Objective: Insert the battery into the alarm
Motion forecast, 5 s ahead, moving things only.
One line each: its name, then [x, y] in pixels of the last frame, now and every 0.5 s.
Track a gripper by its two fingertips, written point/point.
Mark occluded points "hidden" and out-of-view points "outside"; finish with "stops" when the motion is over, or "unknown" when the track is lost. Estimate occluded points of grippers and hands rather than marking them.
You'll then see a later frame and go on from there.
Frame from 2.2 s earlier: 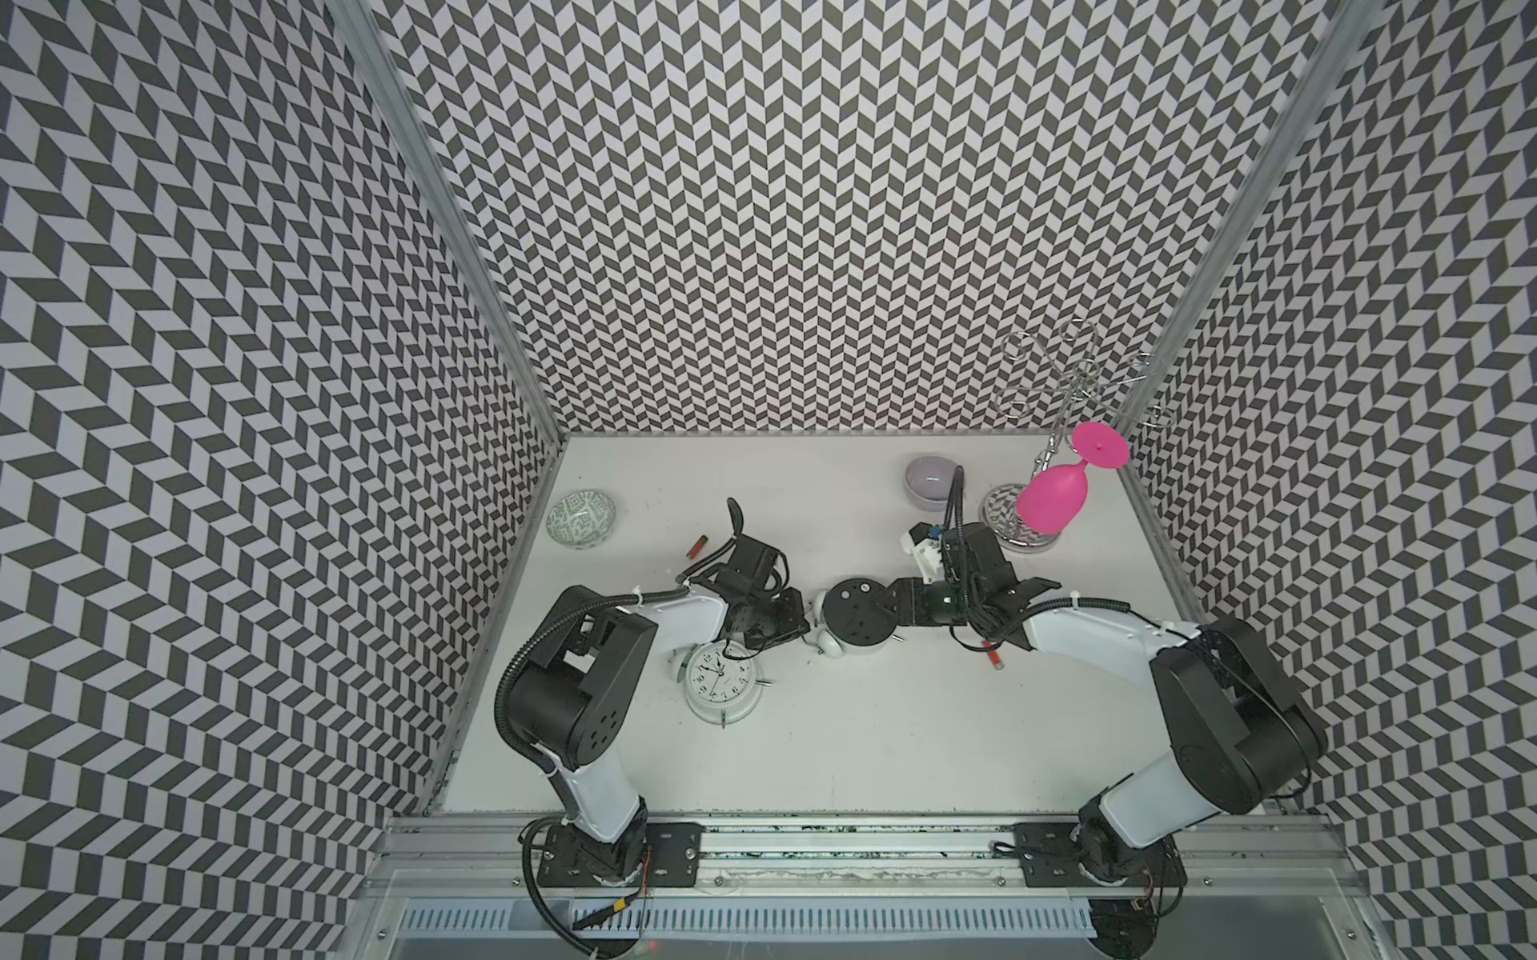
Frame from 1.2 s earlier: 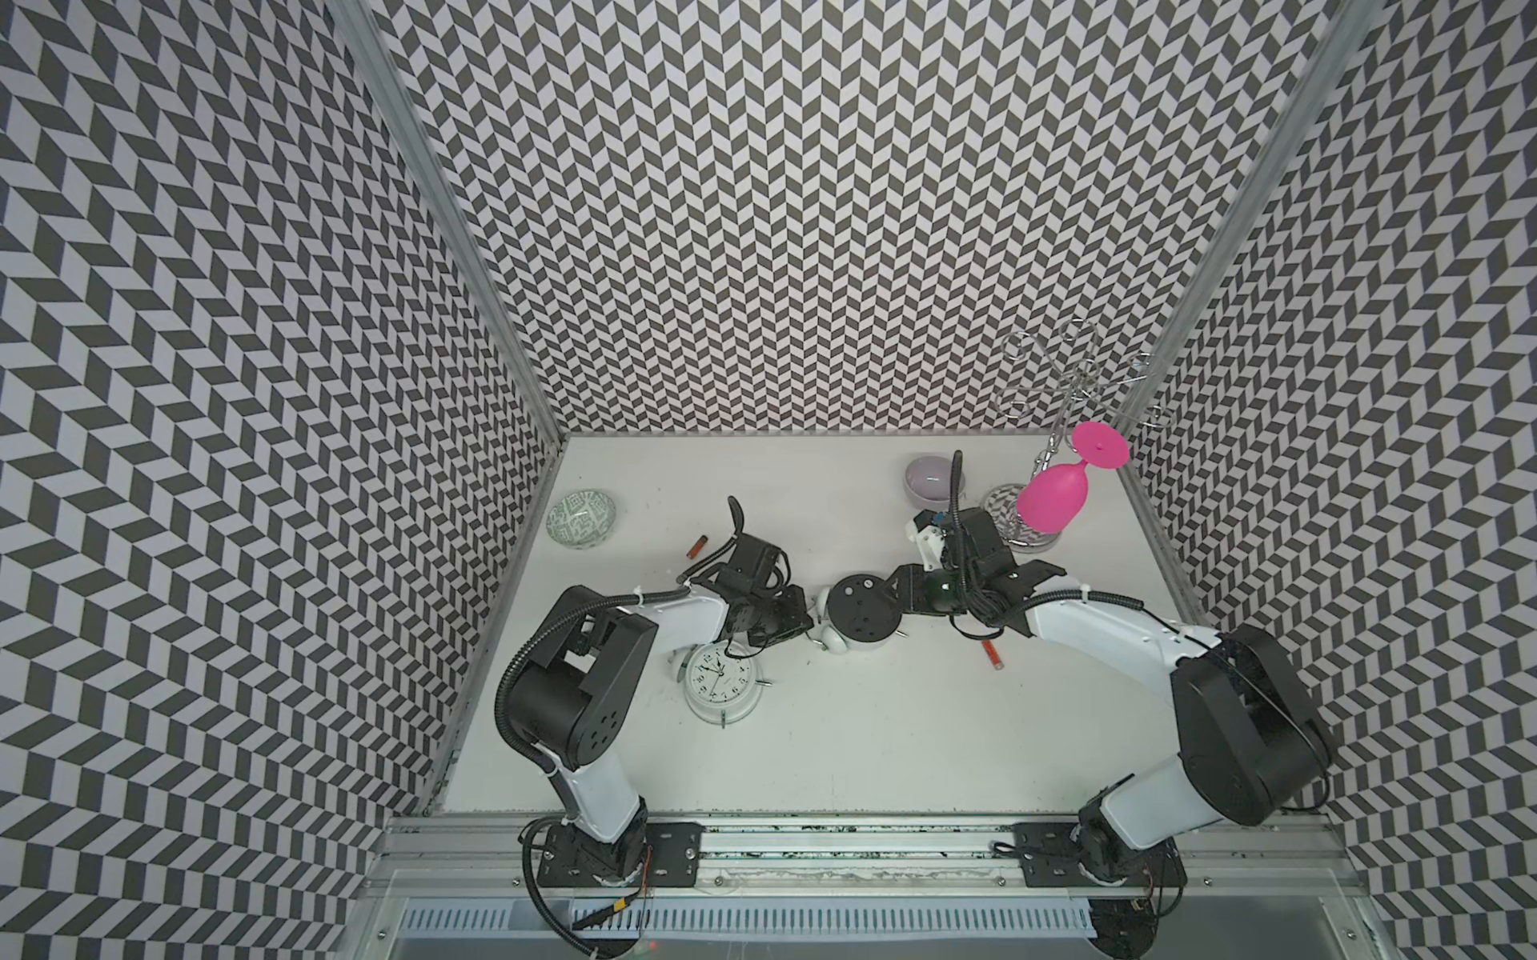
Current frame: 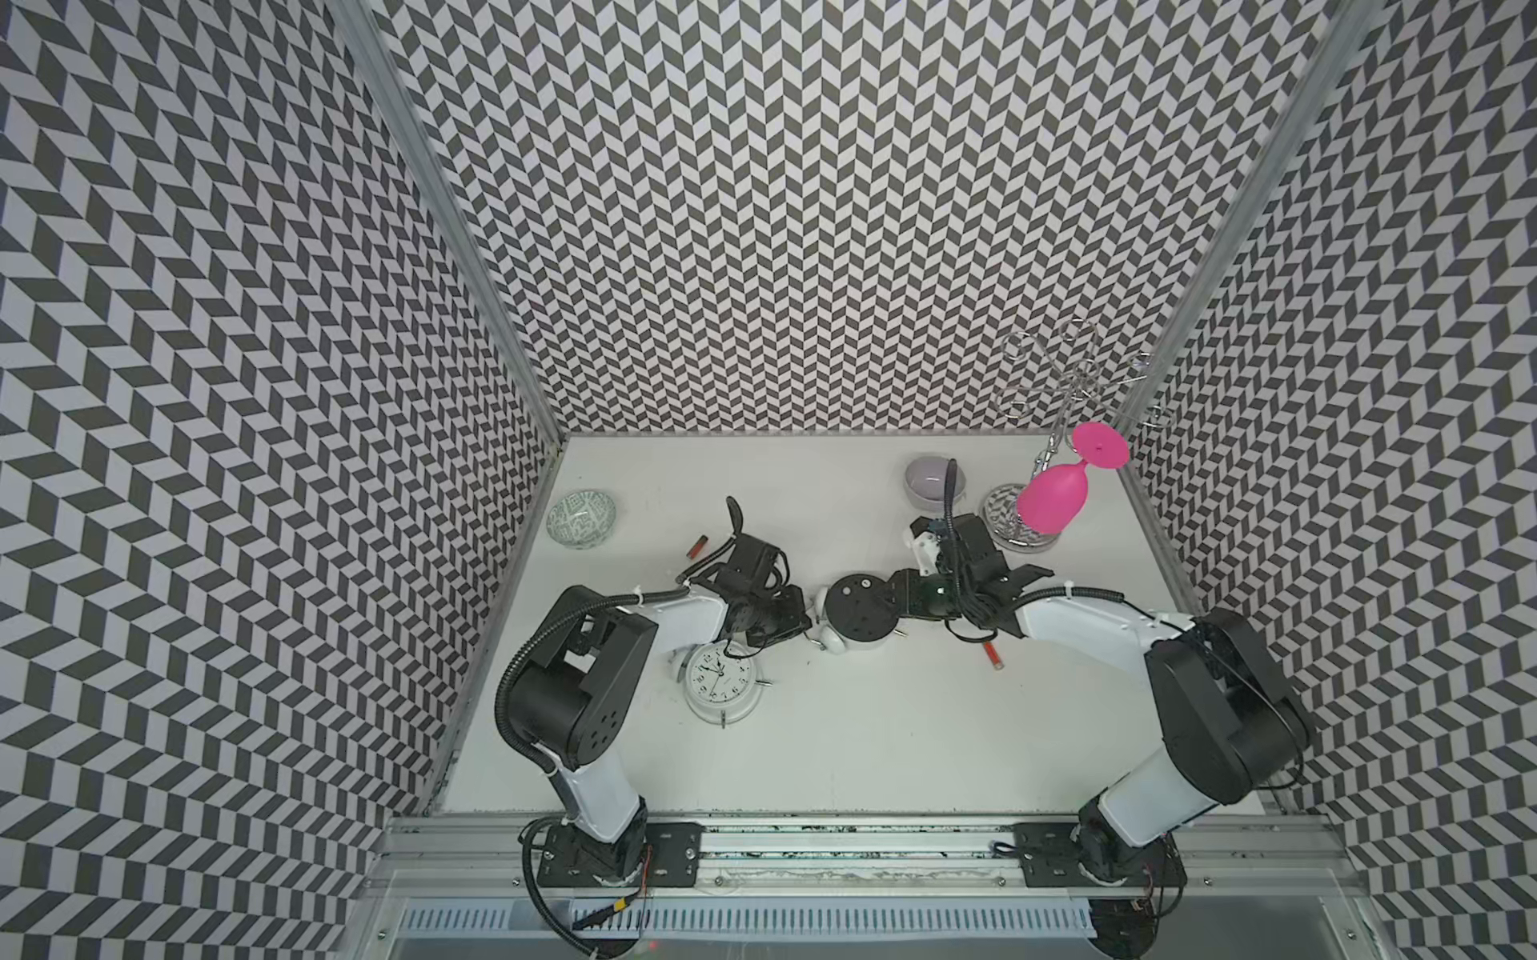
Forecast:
black battery cover: [881, 605] [884, 605] [884, 605] hidden hidden hidden hidden hidden [884, 600] [920, 605] [925, 605]
robot's right gripper: [873, 598]/[889, 601] [859, 599]/[872, 602] [865, 584]/[877, 584] [861, 598]/[873, 596] [866, 601]/[871, 600] [868, 600]/[870, 599] [866, 603]/[875, 601] [870, 607]/[873, 606] [884, 586]/[887, 585] [930, 604]/[933, 604] [951, 603]/[980, 605]

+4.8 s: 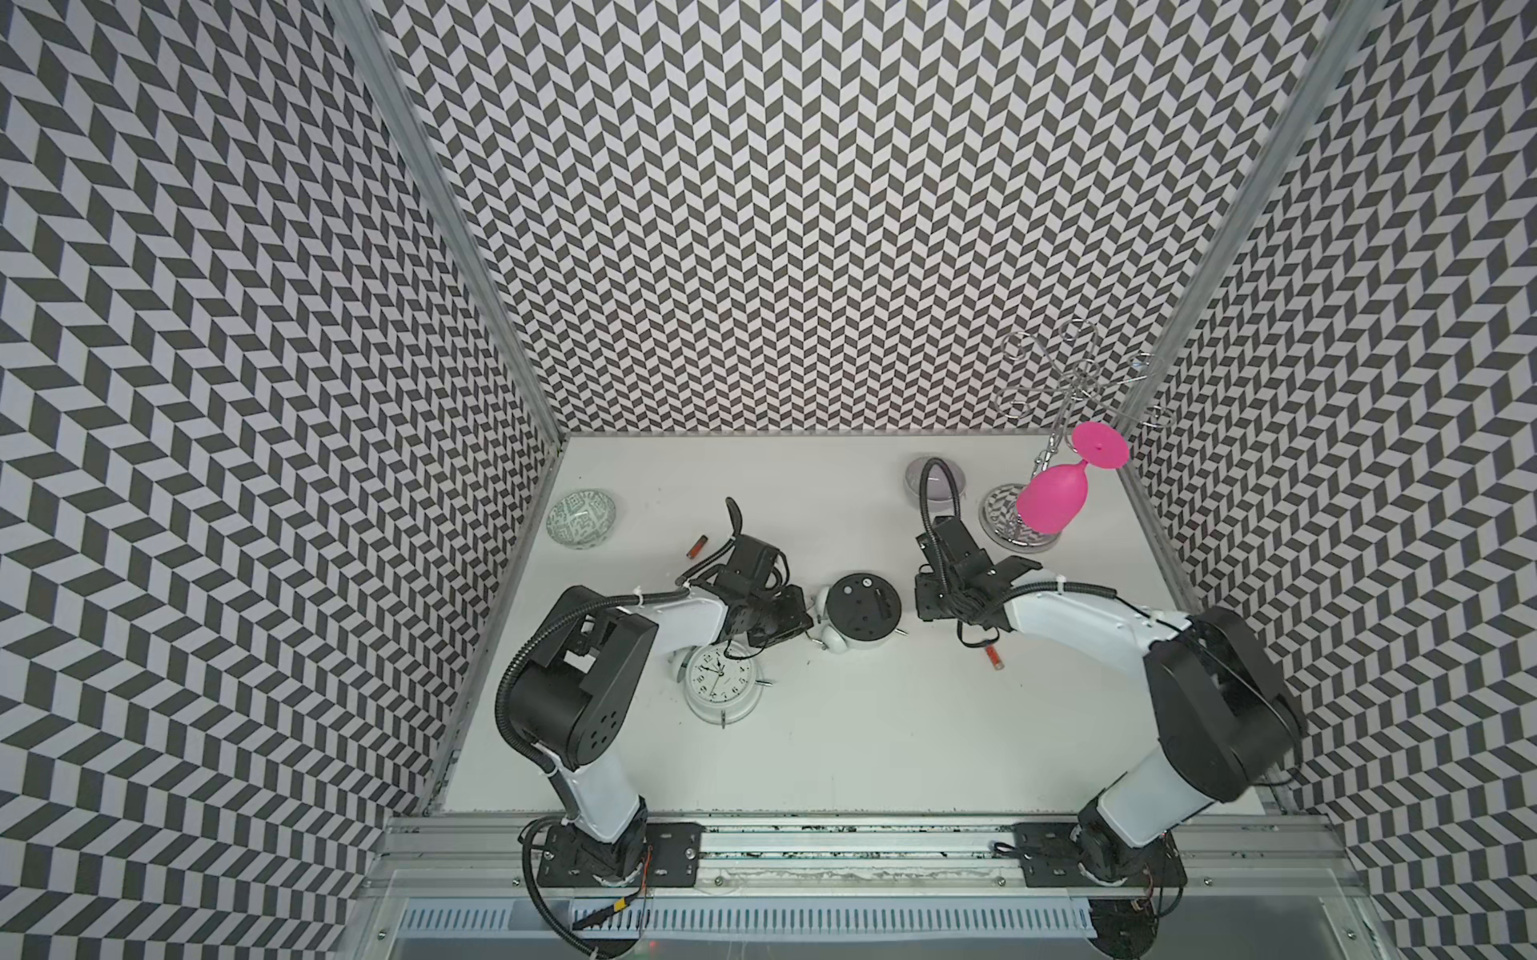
red battery: [992, 653] hidden hidden hidden [913, 610] [913, 617] [914, 620] [914, 618] [908, 608] [908, 590] [908, 590]
robot's left gripper: [810, 624]/[812, 624] [799, 622]/[821, 612] [791, 617]/[824, 604] [778, 575]/[827, 565] [817, 531]/[870, 574] [885, 594]/[898, 636] [908, 608]/[906, 627] [923, 621]/[921, 631] [924, 626]/[923, 631] [918, 597]/[920, 604] [918, 601]/[918, 606]
robot's right gripper: [924, 594]/[950, 593] [974, 647]/[1003, 650] [982, 650]/[990, 652] [952, 625]/[959, 626] [909, 591]/[912, 594] [907, 603]/[908, 607] [907, 608]/[908, 611] [908, 609]/[908, 612] [908, 607]/[908, 613] [923, 585]/[925, 598] [922, 586]/[922, 598]

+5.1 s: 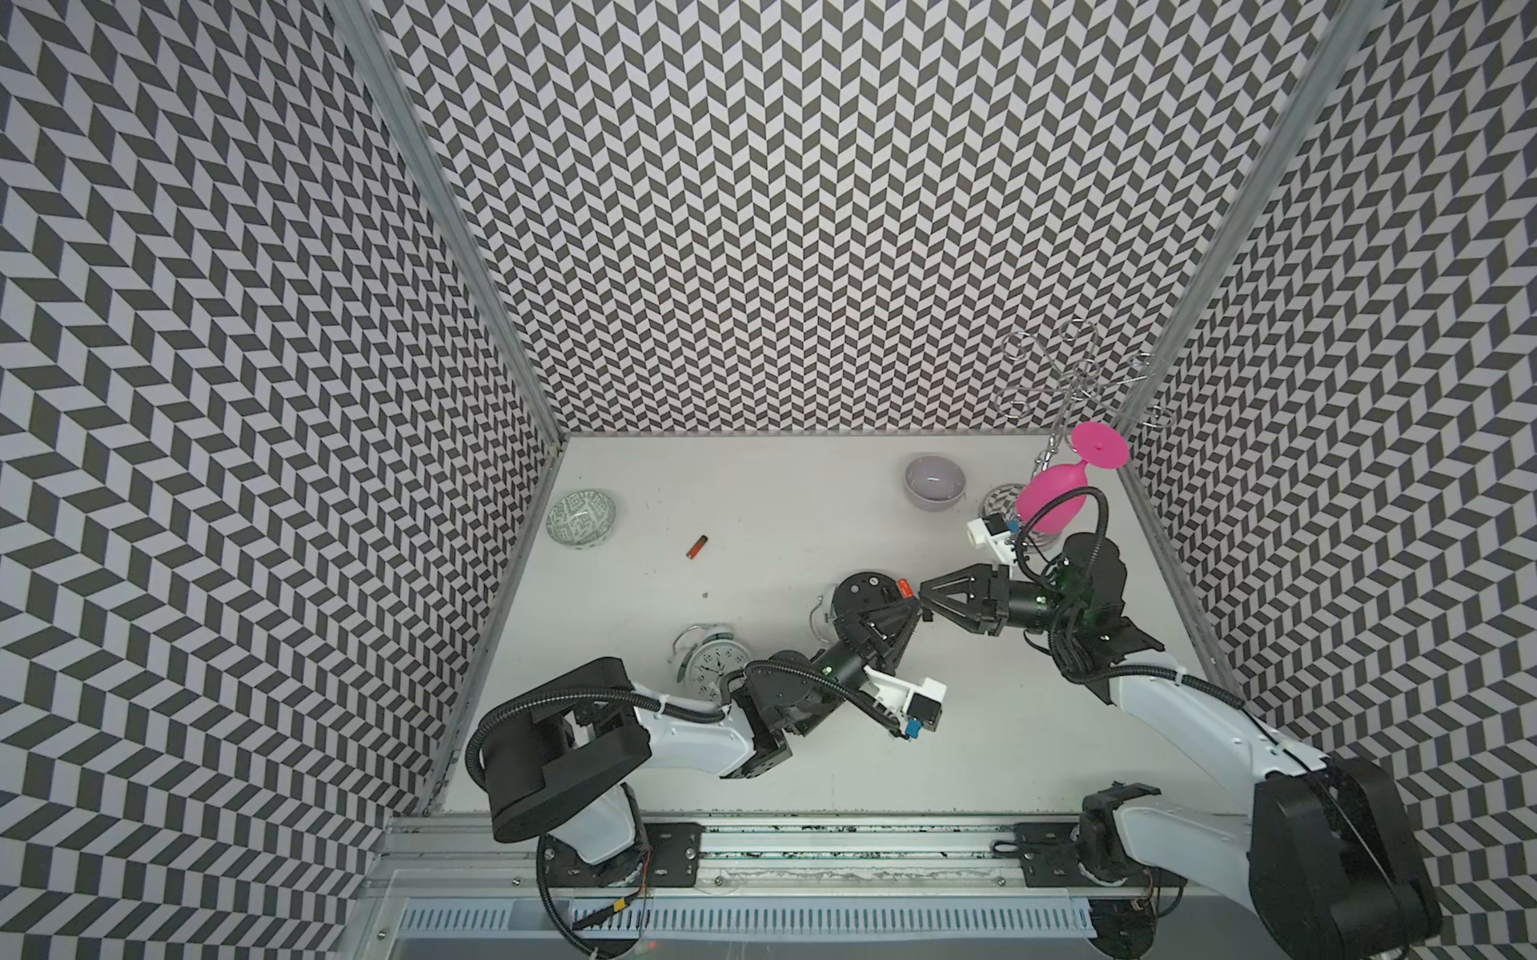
robot's left gripper: [919, 602]/[920, 607] [928, 614]/[928, 619] [927, 610]/[927, 623] [910, 627]/[922, 664] [805, 555]/[857, 603] [781, 552]/[829, 577] [775, 559]/[823, 583] [774, 560]/[822, 583] [774, 560]/[822, 583] [801, 564]/[839, 564] [813, 618]/[830, 609]
robot's right gripper: [920, 589]/[920, 599] [907, 597]/[906, 602] [905, 599]/[904, 602] [902, 580]/[903, 583] [899, 567]/[904, 570] [886, 590]/[893, 591] [885, 602]/[892, 602] [884, 596]/[902, 595] [884, 583]/[907, 582] [906, 602]/[922, 603] [902, 597]/[916, 599]

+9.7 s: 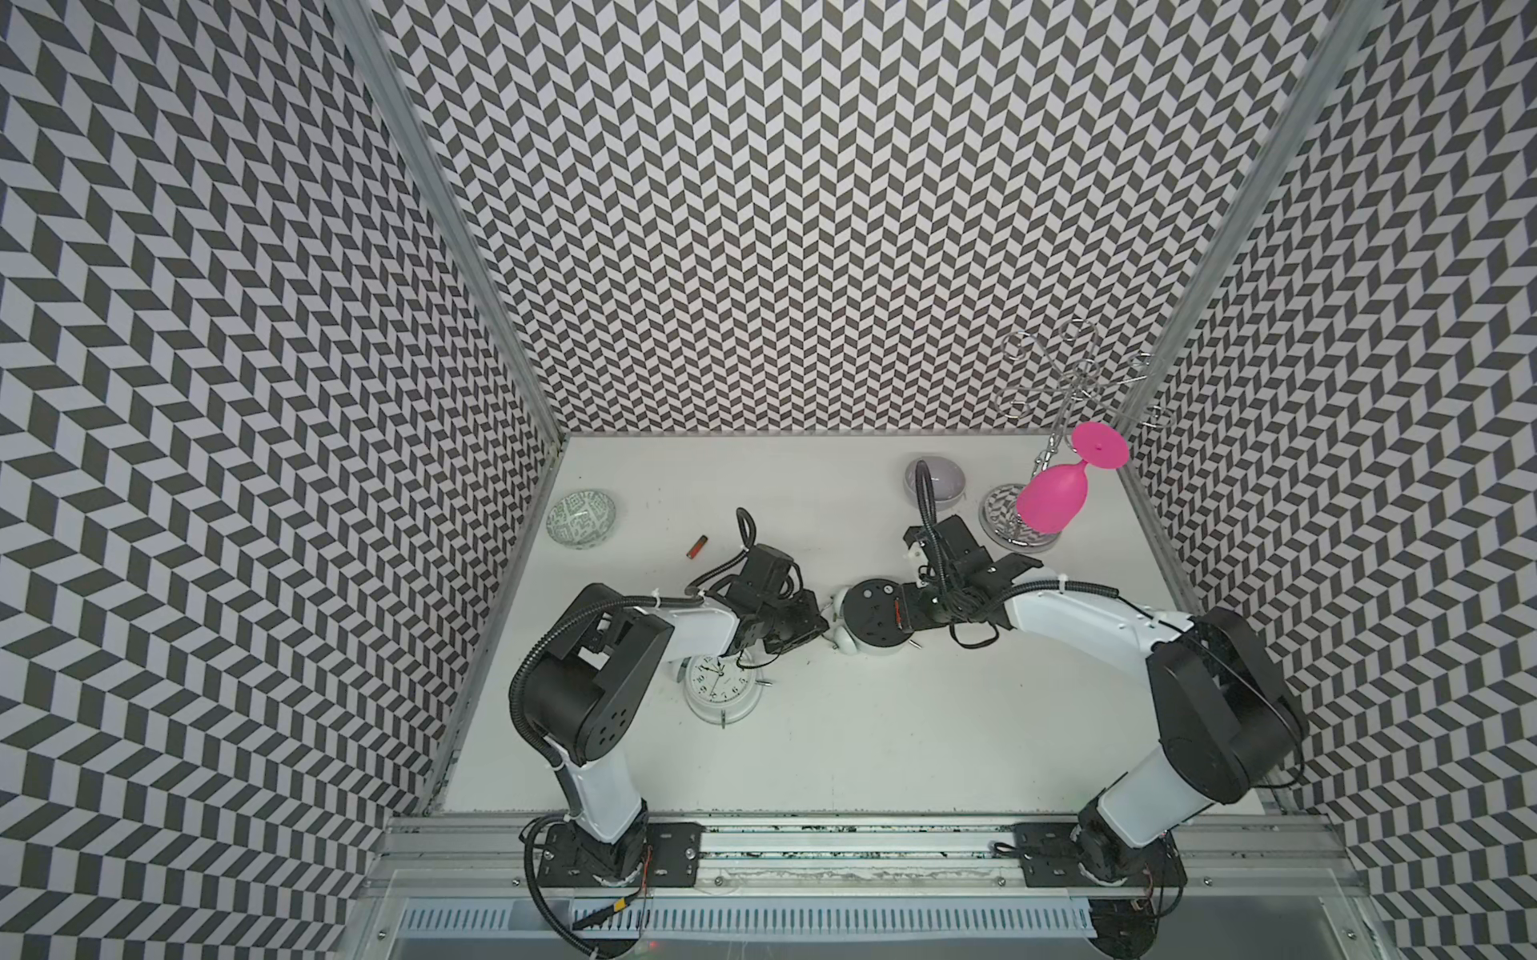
black battery cover: hidden hidden hidden [925, 605] [925, 605] [925, 605] [925, 605] [922, 581] [919, 550] [916, 538] [915, 535]
robot's left gripper: [825, 627]/[827, 626] [822, 625]/[824, 624] [822, 625]/[823, 624] [818, 623]/[820, 622] [796, 619]/[821, 606] [781, 616]/[812, 601] [779, 613]/[811, 598] [781, 595]/[816, 579] [847, 560]/[891, 584] [879, 540]/[909, 560] [896, 540]/[914, 552]
robot's right gripper: [901, 619]/[903, 619] [892, 612]/[897, 611] [888, 602]/[893, 602] [914, 591]/[931, 591] [923, 603]/[934, 604] [915, 601]/[925, 601] [919, 601]/[921, 601] [926, 570]/[928, 571] [920, 546]/[921, 547] [920, 531]/[920, 531] [917, 533]/[918, 534]

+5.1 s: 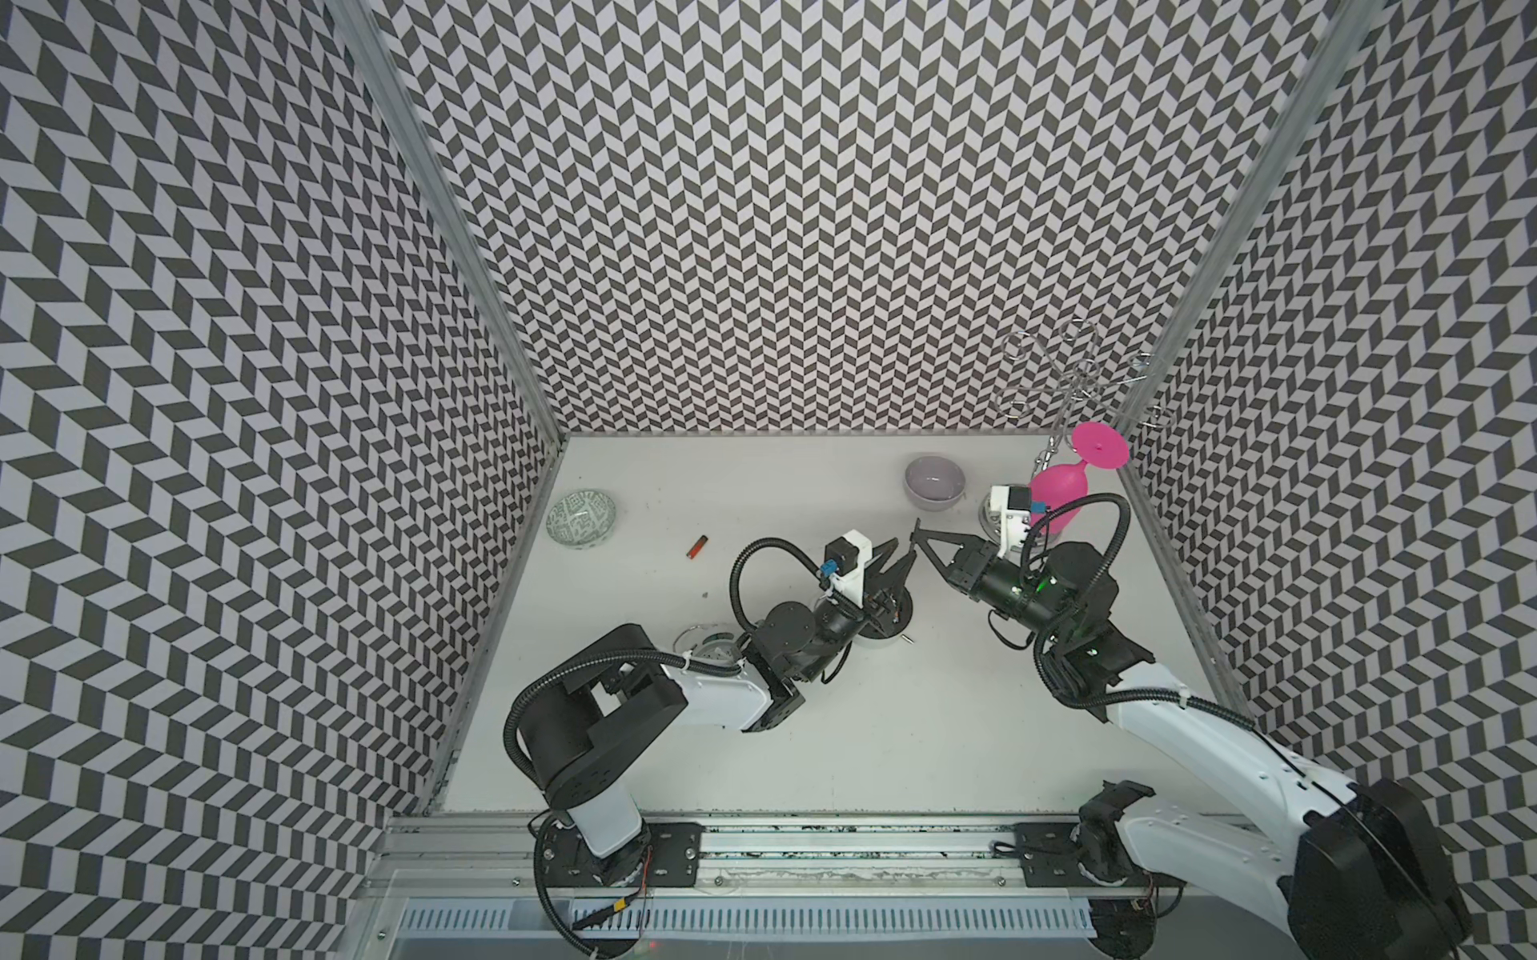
robot's left gripper: [898, 541]/[915, 552] [909, 549]/[914, 552] [906, 548]/[908, 549] [874, 533]/[876, 534] [877, 548]/[877, 548] [884, 556]/[885, 557] [884, 552]/[885, 552] [885, 553]/[885, 554] [886, 550]/[886, 550] [885, 548]/[886, 549] [881, 543]/[890, 563]

